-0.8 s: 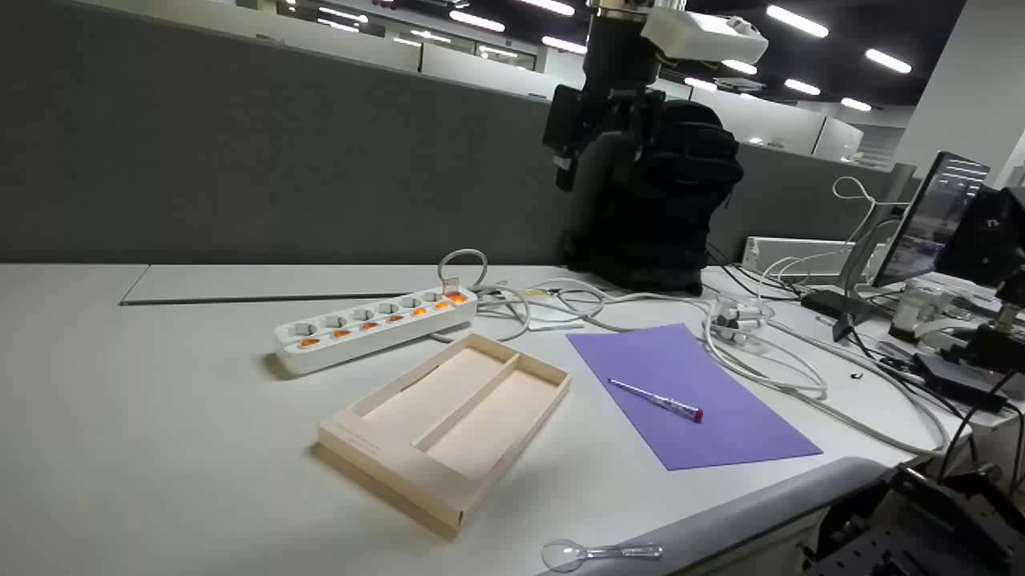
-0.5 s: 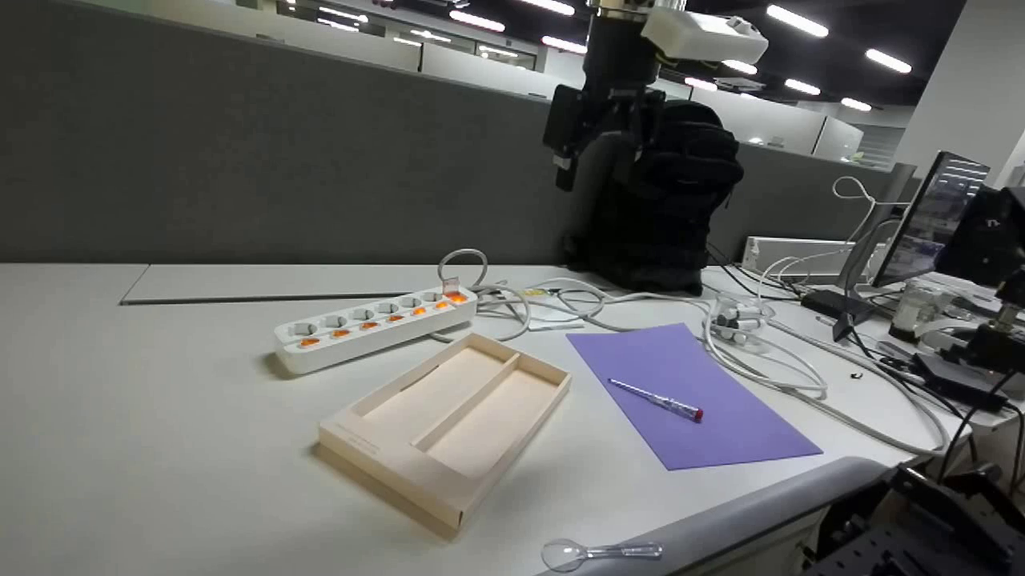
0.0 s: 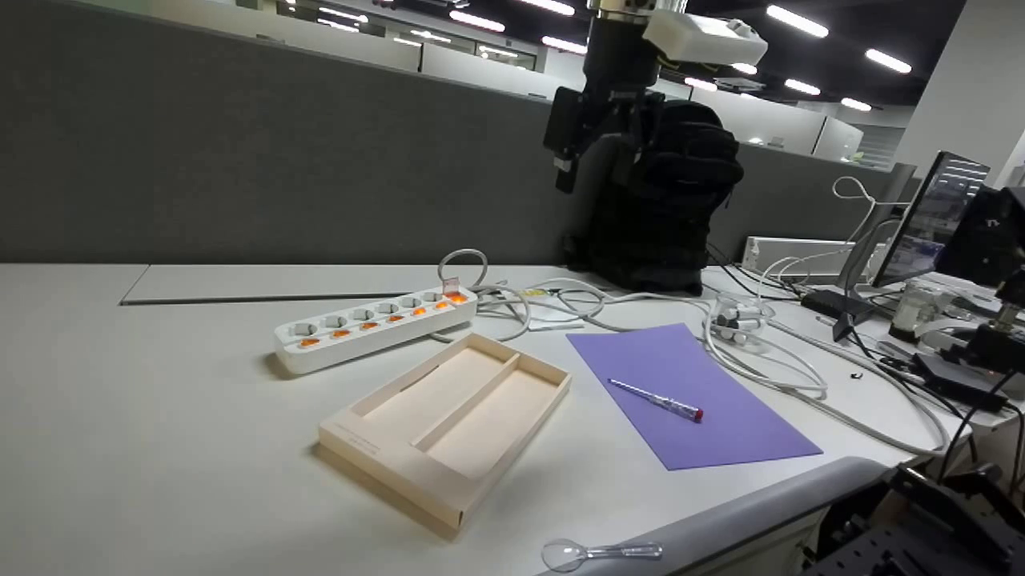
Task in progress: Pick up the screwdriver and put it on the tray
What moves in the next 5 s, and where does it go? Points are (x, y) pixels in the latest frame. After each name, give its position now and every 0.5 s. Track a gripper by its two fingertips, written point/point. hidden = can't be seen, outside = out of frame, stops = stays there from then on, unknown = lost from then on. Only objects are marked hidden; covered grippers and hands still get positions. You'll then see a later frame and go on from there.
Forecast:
clear screwdriver with red cap: (657, 398) (657, 398) (657, 398) (657, 398) (657, 398) (657, 398) (657, 398) (643, 381) (620, 353) (597, 325) (548, 318)
black two-finger gripper: (564, 192)/(634, 198) (580, 237)/(625, 239) (625, 297)/(665, 291) (640, 316)/(681, 304) (643, 346)/(683, 330) (654, 375)/(688, 358) (669, 402)/(694, 383) (662, 397)/(681, 380) (643, 371)/(655, 358) (623, 344)/(630, 336) (572, 333)/(576, 327)

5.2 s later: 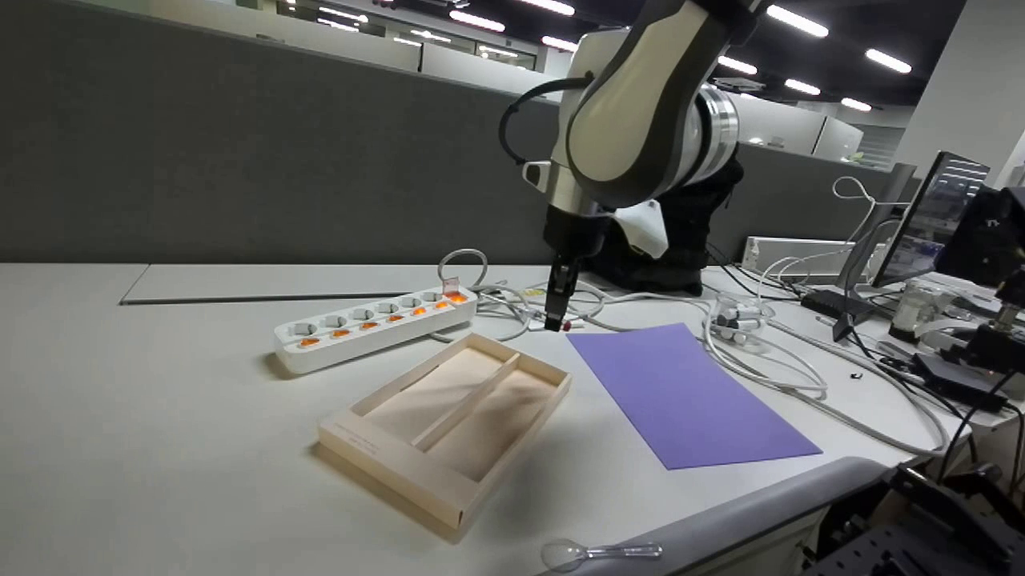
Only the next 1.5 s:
clear screwdriver with red cap: (527, 315) (507, 336) (503, 362) (505, 365)
black two-finger gripper: (551, 330)/(554, 323) (535, 354)/(538, 346) (532, 379)/(535, 371) (533, 384)/(537, 370)

